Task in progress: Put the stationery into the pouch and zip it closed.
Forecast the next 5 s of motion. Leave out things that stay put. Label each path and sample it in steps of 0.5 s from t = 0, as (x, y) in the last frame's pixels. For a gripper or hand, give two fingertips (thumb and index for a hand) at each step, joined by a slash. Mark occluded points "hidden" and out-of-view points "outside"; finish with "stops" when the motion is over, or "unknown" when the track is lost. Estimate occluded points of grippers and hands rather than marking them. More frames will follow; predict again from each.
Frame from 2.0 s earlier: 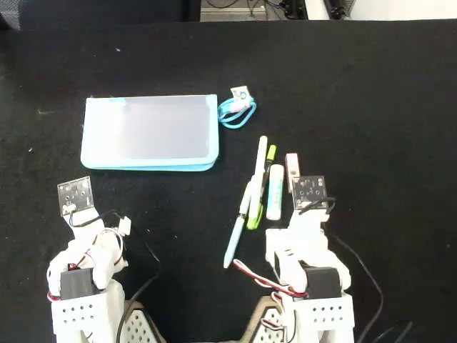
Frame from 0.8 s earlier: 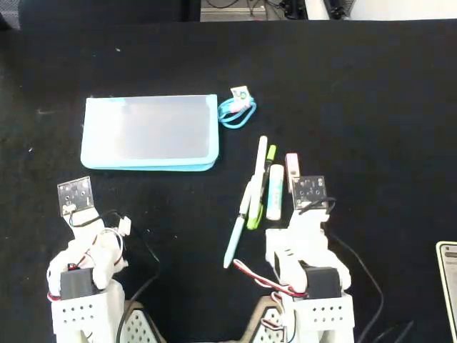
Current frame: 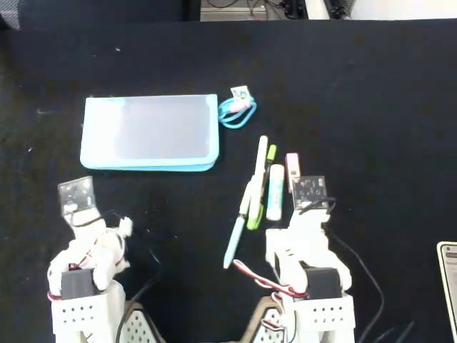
left gripper: (89, 233)/(99, 231) (112, 235)/(122, 237) (101, 217)/(114, 219) (72, 166)/(100, 165) (69, 153)/(104, 149) (84, 166)/(119, 160) (95, 177)/(131, 169) (93, 176)/(129, 168) (83, 172)/(119, 163) (77, 156)/(115, 147) (124, 147)/(161, 152)
right gripper: (293, 232)/(303, 232) (293, 232)/(303, 232) (293, 232)/(303, 232) (293, 232)/(303, 232) (293, 212)/(307, 209) (292, 178)/(313, 171) (284, 145)/(313, 135) (251, 124)/(281, 120) (224, 146)/(246, 141) (224, 152)/(246, 149) (241, 146)/(264, 144)

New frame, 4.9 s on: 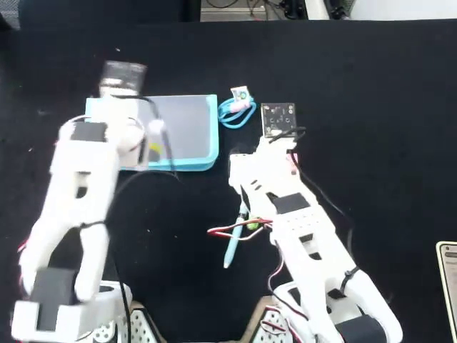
translucent blue zipper pouch: (150, 133) (150, 133) (150, 133) (150, 133) (150, 132) (151, 131) (154, 152) (159, 170) (159, 171) (159, 171) (162, 185)
left gripper: (120, 147)/(159, 152) (140, 148)/(170, 153) (123, 149)/(154, 146) (109, 140)/(140, 131) (100, 113)/(127, 101) (91, 87)/(114, 72) (96, 119)/(121, 116) (91, 150)/(115, 149) (59, 164)/(83, 164) (114, 108)/(142, 108) (111, 148)/(137, 146)
right gripper: (234, 149)/(257, 146) (270, 134)/(293, 139) (239, 141)/(262, 140) (220, 146)/(243, 141) (220, 145)/(242, 141) (219, 145)/(241, 141) (219, 145)/(241, 141) (219, 145)/(241, 141) (228, 145)/(250, 142) (249, 142)/(272, 141) (244, 145)/(267, 144)
hand on the left: outside outside outside outside outside (81, 309)/(27, 299) outside outside outside (102, 334)/(56, 338) outside

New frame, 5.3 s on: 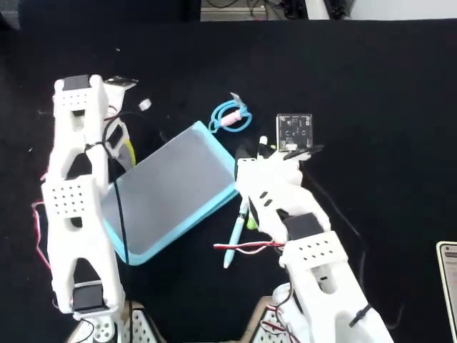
translucent blue zipper pouch: (164, 193) (167, 197) (168, 199) (168, 199) (131, 202) (125, 202) stops
left gripper: (109, 172)/(134, 169) (118, 168)/(142, 168) (119, 180)/(143, 183) (116, 204)/(140, 209) (78, 200)/(102, 200) (75, 164)/(103, 162) (122, 121)/(149, 124) (147, 121)/(174, 127) (151, 125)/(177, 131) (155, 136)/(179, 143) (157, 124)/(184, 127)
right gripper: (241, 147)/(264, 145) (242, 146)/(265, 144) (235, 148)/(257, 146) (222, 153)/(242, 150) (191, 171)/(209, 162) (201, 166)/(220, 156) (229, 160)/(250, 153) stops

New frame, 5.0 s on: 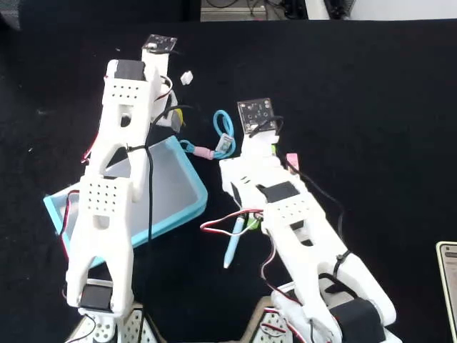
translucent blue zipper pouch: (126, 202) (124, 207) (117, 204) (111, 202) (106, 200) (98, 201) (79, 226) (63, 250) (71, 243) stops
left gripper: (157, 124)/(184, 127) (159, 145)/(182, 146) (151, 136)/(166, 137) (143, 126)/(149, 128) (134, 120)/(140, 122) (121, 122)/(128, 124) (97, 153)/(104, 154) (77, 176)/(89, 176) (94, 149)/(120, 152) (94, 161)/(118, 159) (94, 161)/(118, 159)

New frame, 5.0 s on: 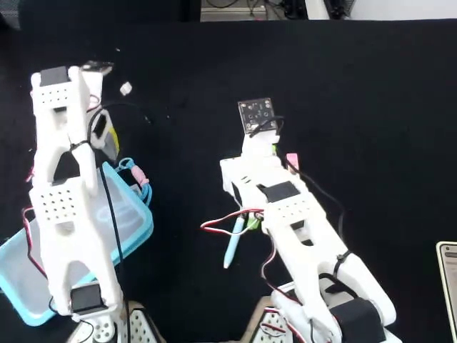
translucent blue zipper pouch: (71, 243) (68, 245) (66, 247) (63, 249) (63, 248) (74, 238) (106, 218) (131, 204) (136, 199) (136, 207) (139, 227)
left gripper: (94, 161)/(118, 159) (64, 179)/(88, 173) (34, 198)/(58, 188) (9, 219)/(31, 207) (3, 256)/(15, 244) (13, 275)/(25, 264) (47, 261)/(67, 251) (74, 228)/(96, 222) (84, 182)/(111, 178) (94, 164)/(120, 160) (104, 186)/(128, 186)
right gripper: (229, 161)/(251, 154) (219, 165)/(239, 158) (208, 169)/(228, 162) (199, 173)/(218, 164) (199, 173)/(218, 164) (199, 173)/(218, 164) (205, 167)/(226, 161) (221, 153)/(244, 152) (232, 146)/(255, 149) (232, 146)/(255, 149) (229, 153)/(251, 152)

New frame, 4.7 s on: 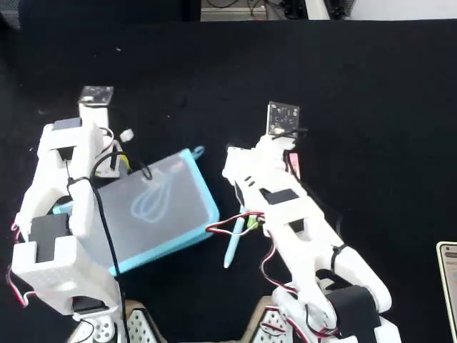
translucent blue zipper pouch: (136, 215) (140, 234) (141, 238) (141, 239) (142, 242) (140, 237) (144, 225) (143, 222) (142, 219) (153, 214) (170, 207)
left gripper: (105, 177)/(129, 174) (103, 191)/(128, 193) (102, 194)/(127, 196) (102, 194)/(127, 197) (103, 197)/(128, 199) (101, 187)/(127, 188) (94, 160)/(124, 159) (90, 150)/(127, 149) (85, 140)/(130, 138) (79, 141)/(125, 141) (70, 150)/(116, 154)
right gripper: (232, 146)/(255, 149) (226, 158)/(249, 154) (210, 181)/(224, 166) (205, 187)/(216, 171) (201, 185)/(207, 177) (199, 174)/(203, 169) (196, 156)/(200, 151) (185, 156)/(189, 150) (174, 156)/(178, 150) (171, 157)/(174, 148) (173, 157)/(175, 146)

